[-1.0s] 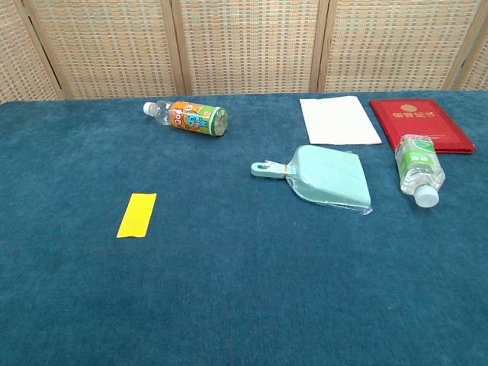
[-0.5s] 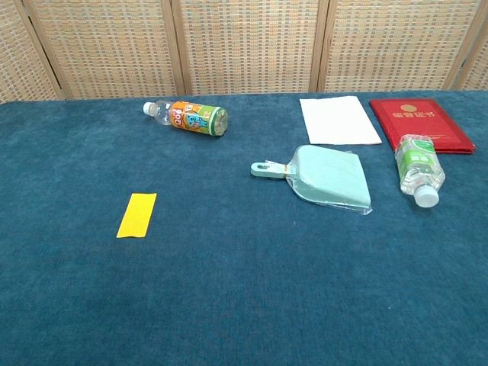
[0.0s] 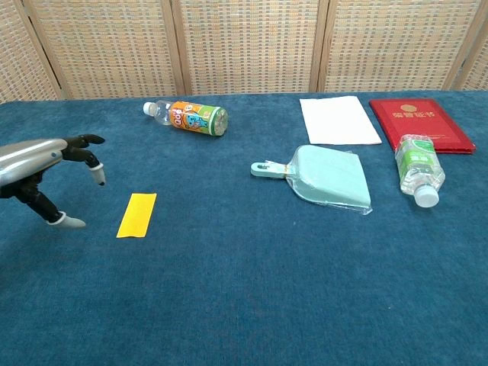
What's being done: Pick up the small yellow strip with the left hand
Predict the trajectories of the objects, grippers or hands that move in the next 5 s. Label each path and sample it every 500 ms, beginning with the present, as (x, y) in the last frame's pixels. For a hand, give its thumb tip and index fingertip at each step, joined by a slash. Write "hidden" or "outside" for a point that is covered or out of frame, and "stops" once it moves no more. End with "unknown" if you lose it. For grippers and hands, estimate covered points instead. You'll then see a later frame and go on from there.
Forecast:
left robot hand: (84, 224)/(102, 184) (118, 236)/(133, 197) (133, 238)/(146, 200) (135, 235)/(148, 198) (133, 221)/(144, 185) (121, 221)/(135, 183) (121, 239)/(136, 203) (127, 235)/(137, 207) (130, 237)/(139, 213) (131, 236)/(132, 220) (131, 234)/(130, 220)

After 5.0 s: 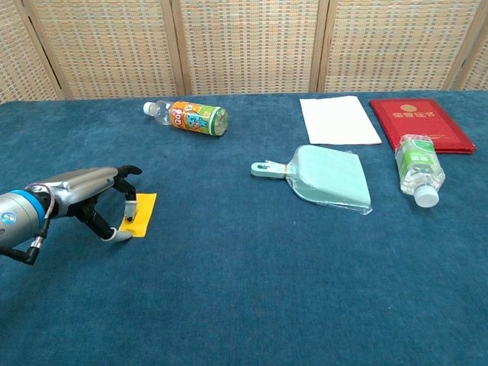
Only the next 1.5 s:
small yellow strip: (137, 215) (139, 210) (139, 204) (139, 196)
left robot hand: (131, 234)/(130, 220) (129, 219)/(129, 212) (131, 205)/(131, 200) (131, 190)/(131, 185)

